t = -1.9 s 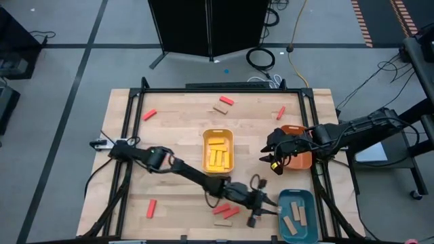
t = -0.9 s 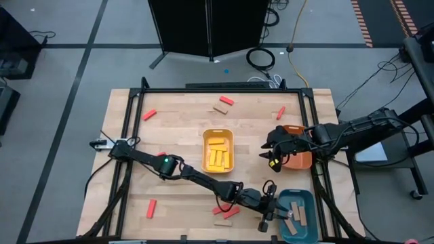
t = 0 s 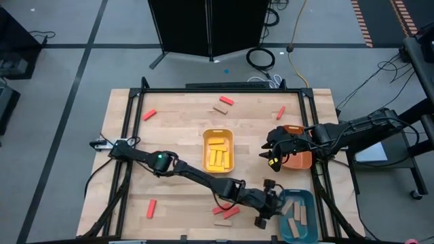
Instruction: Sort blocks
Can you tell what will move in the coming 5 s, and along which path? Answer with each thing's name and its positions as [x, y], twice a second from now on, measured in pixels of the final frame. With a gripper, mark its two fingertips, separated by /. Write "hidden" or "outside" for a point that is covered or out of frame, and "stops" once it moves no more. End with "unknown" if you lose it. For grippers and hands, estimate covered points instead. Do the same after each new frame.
plain wooden block: [223, 223] [223, 223] hidden hidden hidden hidden hidden hidden [290, 215] [290, 210] [289, 203]
robot's left gripper: [285, 203]/[283, 213] [233, 194]/[229, 203] [228, 213]/[225, 223] [222, 214]/[221, 224] [221, 216]/[220, 226] [222, 218]/[220, 225] [222, 214]/[221, 218] [253, 212]/[251, 216] [285, 211]/[284, 215] [291, 210]/[290, 214] [288, 205]/[286, 213]

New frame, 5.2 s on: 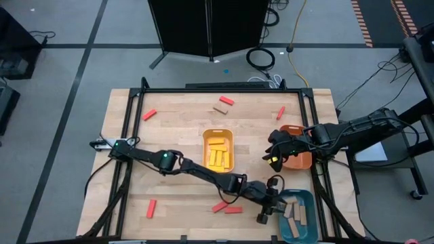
robot's left gripper: [287, 205]/[285, 213] [266, 187]/[262, 195] [228, 128]/[226, 138] [206, 106]/[204, 115] [202, 113]/[201, 120] [203, 108]/[203, 115] [208, 103]/[208, 109] [216, 103]/[213, 108] stops
robot's right gripper: [263, 158]/[266, 153] [262, 153]/[265, 146] [261, 146]/[264, 139] [257, 143]/[259, 136] [254, 141]/[257, 134] [242, 135]/[244, 128] [243, 127]/[246, 120] [244, 130]/[247, 124] [243, 132]/[246, 125] stops

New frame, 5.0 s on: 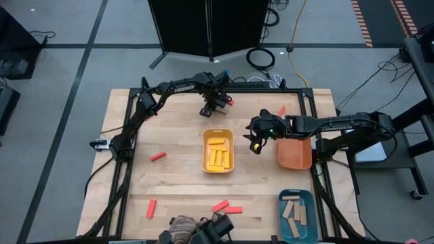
plain wooden block: [220, 110] [220, 109] [217, 120] [214, 153] [232, 190] [267, 209] [286, 213] [288, 213] [288, 216] [289, 217] [292, 217]
robot's left gripper: [215, 106]/[213, 109] [217, 106]/[215, 109] [212, 116]/[210, 119] [209, 151]/[205, 153] [233, 188]/[229, 192] [270, 204]/[268, 209] [285, 214]/[284, 218] [287, 210]/[286, 214] [284, 210]/[282, 217] [278, 202]/[275, 209] [227, 192]/[224, 199]
robot's right gripper: [243, 135]/[245, 128] [244, 135]/[246, 128] [244, 134]/[247, 127] [249, 141]/[252, 135] [256, 142]/[258, 137] [271, 154]/[274, 149] [269, 150]/[273, 146] [268, 149]/[272, 144] [264, 148]/[268, 143] [263, 150]/[266, 145] [260, 145]/[263, 139]

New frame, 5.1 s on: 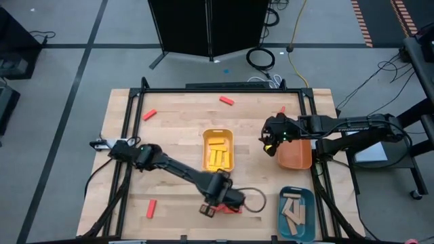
robot's left gripper: [218, 191]/[215, 198] [223, 200]/[223, 208] [221, 198]/[222, 205] [223, 200]/[225, 211] [214, 196]/[216, 208] [215, 191]/[217, 202] [217, 190]/[220, 201] [218, 200]/[222, 211] [219, 202]/[222, 213] [219, 203]/[221, 210] [221, 201]/[222, 205]
robot's right gripper: [259, 140]/[262, 134] [256, 141]/[259, 134] [258, 148]/[260, 141] stops

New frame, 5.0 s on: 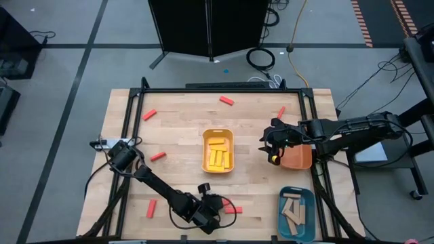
red block: [222, 203] [240, 188] [259, 172] [277, 156] [292, 143] [289, 150] [288, 157] stops
robot's left gripper: [221, 201]/[222, 205] [239, 185]/[239, 189] [267, 160]/[267, 165] [281, 144]/[281, 148] [290, 143]/[291, 147] [292, 141]/[293, 147] [292, 140]/[294, 150] [285, 141]/[286, 151] [245, 145]/[244, 154] [208, 120]/[211, 129] [168, 138]/[172, 146]
robot's right gripper: [258, 148]/[259, 141] [263, 144]/[264, 136] [275, 129]/[277, 122] [285, 122]/[286, 115] [285, 120]/[286, 114] [285, 120]/[286, 113] [285, 121]/[286, 114] [285, 124]/[286, 117] [285, 124]/[286, 117] [282, 128]/[283, 121] [268, 141]/[269, 134]

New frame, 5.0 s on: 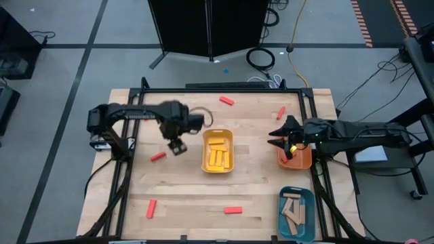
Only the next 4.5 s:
red block: [158, 157] [158, 157] [158, 157] [176, 151] [199, 144] [222, 137] [261, 140] [288, 140] [292, 135] [290, 136]
robot's left gripper: [168, 138]/[172, 146] [158, 150]/[163, 158] [156, 152]/[159, 159] [159, 156]/[160, 158] [168, 150]/[168, 152] [225, 135]/[225, 137] [263, 138]/[263, 140] [292, 140]/[293, 141] [295, 129]/[295, 130] [293, 135]/[294, 137]
robot's right gripper: [268, 141]/[269, 134] [261, 142]/[262, 136] [260, 142]/[261, 136] [260, 142]/[261, 136] [262, 140]/[262, 133] [275, 124]/[275, 116] [283, 115]/[284, 107] [283, 115]/[283, 107] [284, 112]/[284, 104] [283, 111]/[284, 103]

